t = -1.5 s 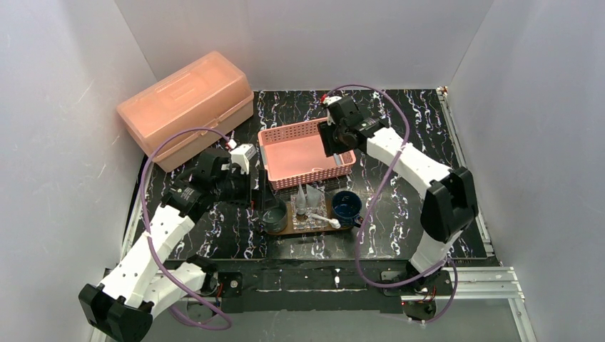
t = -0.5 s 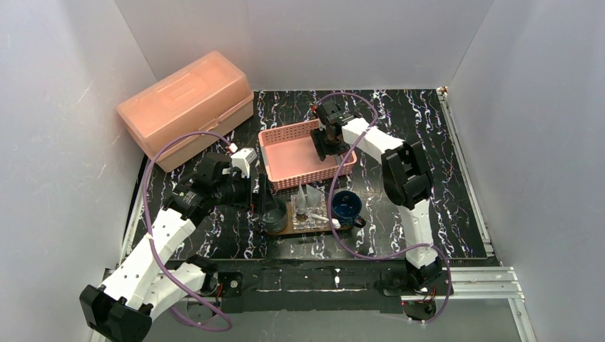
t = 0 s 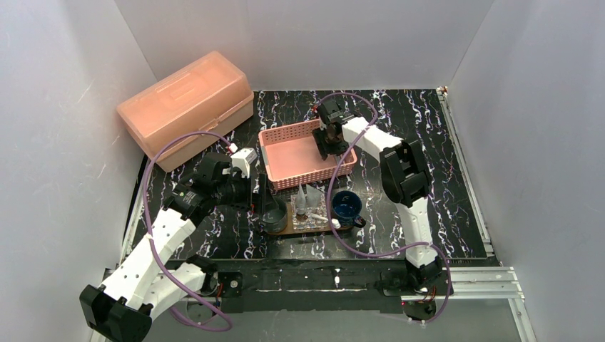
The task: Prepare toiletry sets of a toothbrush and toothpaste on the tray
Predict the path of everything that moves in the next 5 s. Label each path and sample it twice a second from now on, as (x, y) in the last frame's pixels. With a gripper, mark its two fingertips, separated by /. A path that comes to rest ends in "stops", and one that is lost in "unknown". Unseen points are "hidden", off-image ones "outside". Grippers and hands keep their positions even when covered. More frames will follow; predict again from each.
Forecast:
light blue toothbrush: (334, 149) (331, 149) (328, 149) (326, 149) (322, 147) (315, 137) (315, 120) (320, 123) (326, 157) (319, 186) (311, 206)
robot's left gripper: (257, 199)/(278, 206) (257, 200)/(278, 207) (257, 200)/(278, 207) (257, 200)/(278, 207) (258, 200)/(279, 207) (258, 201)/(279, 207) (258, 201)/(280, 208) (259, 202)/(280, 208) (262, 196)/(282, 203) (274, 186)/(289, 195) (280, 190)/(287, 204)
robot's right gripper: (323, 158)/(337, 154) (322, 157)/(330, 155) (316, 159)/(327, 155) (319, 161)/(330, 157) (324, 159)/(326, 159) (322, 159)/(324, 158) (315, 138)/(317, 137) (316, 123)/(319, 122) (324, 137)/(327, 135) (328, 175)/(330, 173) (323, 202)/(324, 200)

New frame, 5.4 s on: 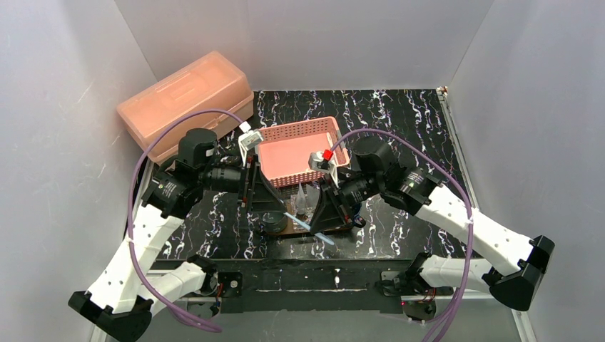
light blue toothbrush: (303, 224) (302, 224) (302, 224) (298, 225) (289, 227) (273, 214) (279, 208) (284, 210) (289, 211) (297, 212) (304, 215)
robot's left gripper: (283, 197)/(285, 207) (282, 201)/(283, 208) (281, 203)/(282, 205) (281, 204)/(281, 206) (275, 209)/(275, 211) (265, 200)/(267, 201) (275, 196)/(276, 197) (282, 195)/(284, 196) (289, 202)/(291, 203) (292, 205)/(294, 206) (294, 203)/(296, 204)
robot's right gripper: (309, 230)/(309, 227) (308, 230)/(308, 228) (308, 230)/(307, 228) (309, 230)/(308, 222) (315, 205)/(324, 189) (321, 188)/(335, 176) (319, 189)/(334, 177) (320, 190)/(335, 179) (321, 192)/(336, 181) stops

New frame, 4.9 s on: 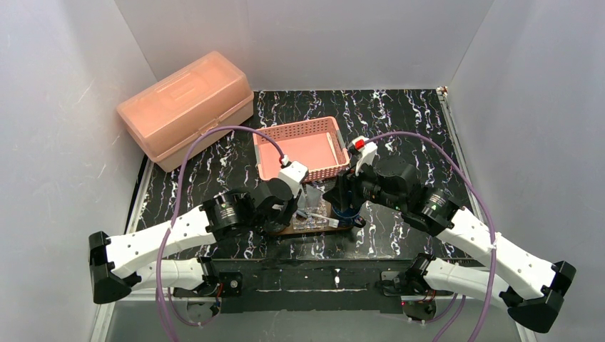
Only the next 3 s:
robot's left gripper: (295, 203)/(297, 205) (294, 204)/(298, 207) (293, 204)/(301, 212) (288, 197)/(304, 212) (276, 180)/(301, 202) (249, 164)/(277, 177) (223, 172)/(252, 174)
robot's right gripper: (323, 194)/(339, 184) (323, 196)/(339, 185) (323, 196)/(340, 185) (322, 193)/(345, 179) (325, 177)/(351, 164) (344, 152)/(373, 145) (377, 148)/(406, 152)

